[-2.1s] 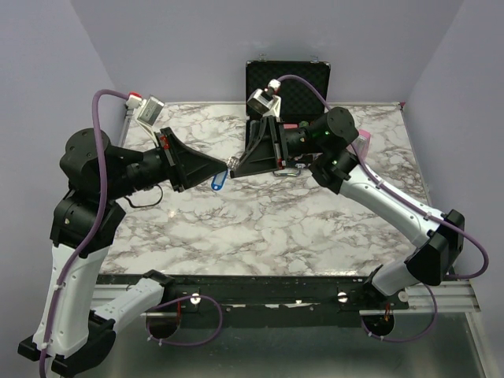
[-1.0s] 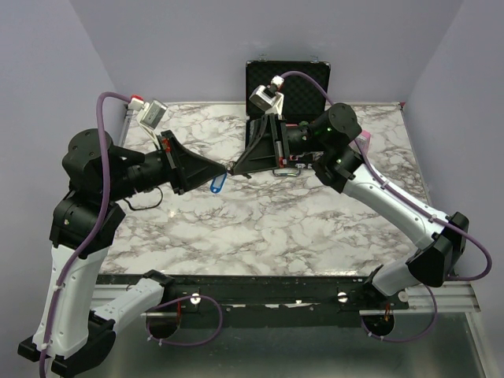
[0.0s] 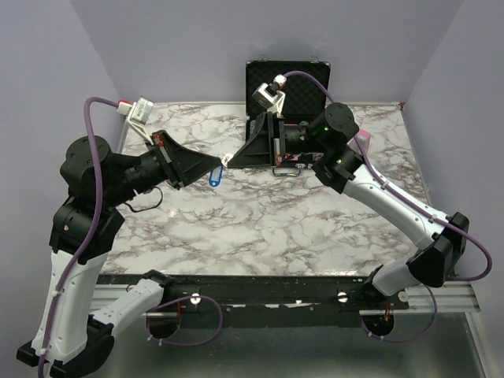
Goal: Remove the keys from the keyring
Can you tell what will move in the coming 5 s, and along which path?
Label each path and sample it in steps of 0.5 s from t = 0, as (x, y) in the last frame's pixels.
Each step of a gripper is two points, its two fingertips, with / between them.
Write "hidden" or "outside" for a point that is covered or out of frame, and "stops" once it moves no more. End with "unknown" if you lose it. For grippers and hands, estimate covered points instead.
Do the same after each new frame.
keyring with blue tag: (216, 175) (216, 174) (215, 174) (215, 176) (217, 175) (220, 174) (220, 173) (221, 174) (230, 180) (231, 195) (230, 196)
silver key: (228, 161) (230, 162) (232, 167) (233, 170) (236, 170) (236, 171) (239, 170) (240, 172) (243, 180) (250, 191) (248, 190)
robot's left gripper: (220, 158)/(220, 158) (220, 155)/(220, 155) (220, 157)/(220, 157) (219, 158)/(219, 158) (222, 158)/(222, 158) (225, 155)/(225, 155) (225, 156)/(225, 156) (227, 157)/(227, 157) (218, 151)/(229, 157) (232, 165)/(235, 173) (233, 175)/(234, 180)
robot's right gripper: (227, 165)/(227, 165) (230, 164)/(227, 165) (230, 161)/(227, 162) (229, 159)/(227, 159) (229, 159)/(227, 160) (228, 160)/(228, 160) (228, 161)/(227, 161) (228, 163)/(228, 163) (231, 172)/(231, 172) (238, 187)/(238, 187) (235, 187)/(235, 187)

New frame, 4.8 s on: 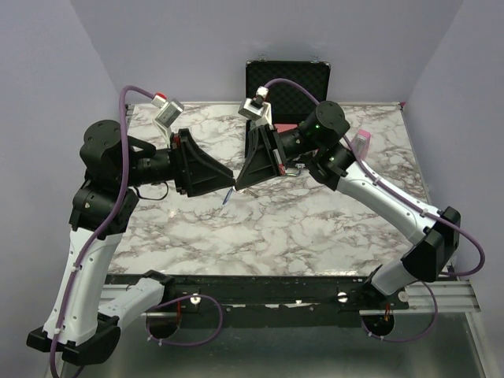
keyring with blue tag: (228, 195) (233, 196) (232, 189) (227, 173) (220, 153) (220, 143) (221, 143) (228, 149) (237, 167) (243, 184) (245, 192)
silver key: (247, 191) (248, 190) (246, 183) (240, 171) (229, 150) (229, 143) (231, 142) (238, 144) (249, 164) (256, 184) (255, 193)
robot's left gripper: (233, 173)/(235, 179) (233, 177)/(234, 179) (236, 179)/(236, 179) (228, 158)/(228, 158) (220, 136)/(220, 136) (219, 123)/(219, 123) (210, 133)/(218, 131) (211, 133)/(221, 133) (206, 160)/(215, 163) (211, 176)/(222, 180) (199, 171)/(214, 175)
robot's right gripper: (235, 187)/(235, 187) (237, 185)/(237, 185) (237, 186)/(237, 186) (226, 165)/(226, 165) (220, 141)/(220, 141) (218, 128)/(218, 128) (220, 133)/(220, 133) (232, 135)/(232, 135) (242, 161)/(242, 161) (249, 179)/(249, 179) (248, 189)/(248, 189)

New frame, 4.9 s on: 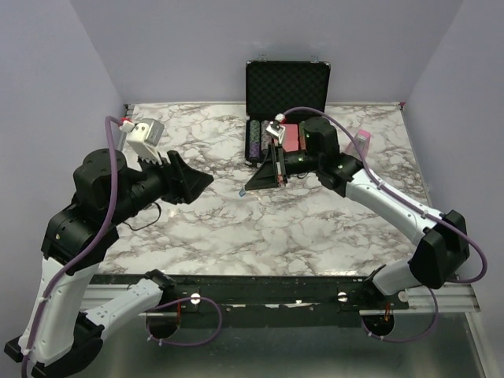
keyring with blue tag: (243, 192) (256, 194) (254, 187) (256, 189) (259, 196) (259, 193) (259, 191) (258, 191) (259, 186) (256, 169) (255, 164)
silver key: (253, 193) (265, 195) (266, 187) (268, 189) (272, 193) (271, 189) (271, 187) (272, 187) (271, 182) (268, 168) (267, 164)
robot's left gripper: (199, 173)/(214, 176) (202, 174)/(216, 177) (203, 163)/(218, 167) (229, 160)/(237, 166) (246, 177)/(249, 183) (253, 170)/(256, 175) (254, 173)/(257, 177) (260, 178)/(260, 178) (261, 176)/(261, 176) (257, 152)/(257, 152) (257, 147)/(257, 147)
robot's right gripper: (245, 188)/(245, 188) (260, 190)/(260, 190) (257, 185)/(257, 185) (261, 184)/(261, 184) (261, 188)/(261, 188) (260, 183)/(260, 183) (260, 181)/(260, 181) (260, 181)/(260, 181) (260, 179)/(260, 179) (256, 157)/(256, 157) (256, 152)/(256, 152)

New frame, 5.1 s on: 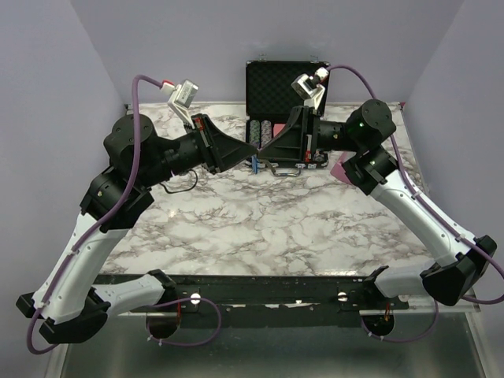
keyring with blue tag: (255, 164) (257, 175) (261, 186) (264, 193) (264, 194) (264, 196) (265, 196) (265, 196) (265, 192) (261, 180) (258, 168)
silver key: (267, 164) (269, 175) (274, 184) (277, 189) (277, 189) (278, 190) (278, 190) (278, 190) (277, 188) (274, 177) (269, 166)
robot's left gripper: (256, 148)/(257, 148) (251, 149)/(261, 155) (253, 165)/(258, 172) (255, 175)/(259, 181) (263, 178)/(266, 181) (263, 177)/(265, 180) (263, 177)/(265, 180) (264, 178)/(265, 180) (266, 180)/(266, 180) (263, 164)/(263, 164) (259, 150)/(259, 150)
robot's right gripper: (257, 154)/(257, 154) (259, 168)/(259, 168) (265, 182)/(265, 182) (265, 183)/(265, 183) (265, 184)/(265, 184) (265, 185)/(265, 185) (266, 185)/(266, 185) (266, 185)/(266, 185) (266, 184)/(266, 184) (261, 169)/(261, 169) (259, 154)/(259, 154)

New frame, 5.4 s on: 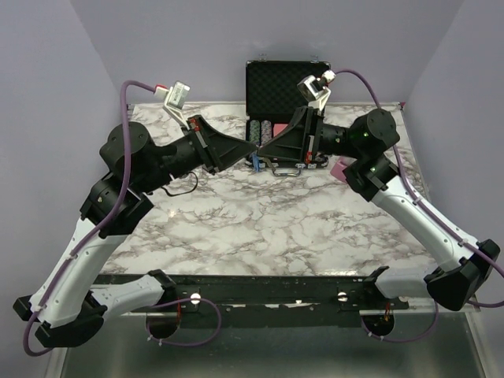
keyring with blue tag: (256, 161) (256, 157) (259, 168) (261, 184) (261, 185) (260, 185) (260, 185) (259, 187) (258, 186) (257, 184) (255, 182)
silver key: (266, 161) (267, 157) (270, 167) (275, 180) (274, 180) (273, 180) (272, 180) (272, 181) (271, 181) (269, 179) (267, 177)
robot's left gripper: (255, 143)/(255, 143) (231, 135)/(231, 135) (234, 133)/(242, 137) (241, 159)/(245, 167) (253, 161)/(255, 165) (257, 161)/(259, 165) (257, 164)/(259, 168) (260, 170)/(260, 170) (259, 169)/(259, 169) (257, 168)/(257, 168) (254, 166)/(254, 166)
robot's right gripper: (258, 149)/(258, 149) (260, 143)/(260, 143) (261, 162)/(261, 162) (263, 173)/(263, 173) (261, 175)/(261, 175) (261, 175)/(261, 175) (260, 175)/(260, 175) (259, 176)/(259, 176) (262, 177)/(258, 176) (260, 176)/(258, 175) (258, 173)/(258, 173)

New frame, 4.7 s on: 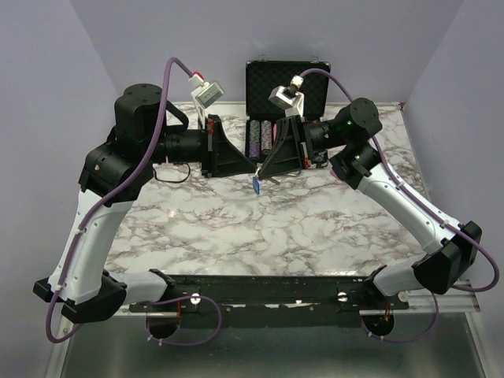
keyring with blue tag: (256, 184) (254, 181) (253, 179) (256, 183) (256, 183) (256, 183) (250, 175) (242, 157) (239, 140) (234, 138) (206, 150)
silver key: (269, 178) (267, 176) (267, 176) (269, 177) (270, 178) (271, 179) (263, 170) (259, 163) stops
robot's left gripper: (256, 168)/(256, 168) (251, 164)/(251, 164) (248, 162)/(248, 163) (248, 165)/(253, 171) (253, 172)/(253, 172) (256, 173)/(256, 173) (250, 163)/(250, 163) (242, 149)/(242, 149) (238, 127)/(238, 127) (228, 124)/(228, 124) (200, 141)/(200, 141)
robot's right gripper: (258, 175)/(258, 175) (257, 172)/(257, 172) (257, 171)/(257, 171) (260, 173)/(260, 173) (260, 174)/(260, 174) (261, 175)/(261, 175) (255, 165)/(255, 165) (251, 154)/(251, 154) (251, 154)/(251, 154) (252, 158)/(252, 158) (256, 159)/(256, 159)

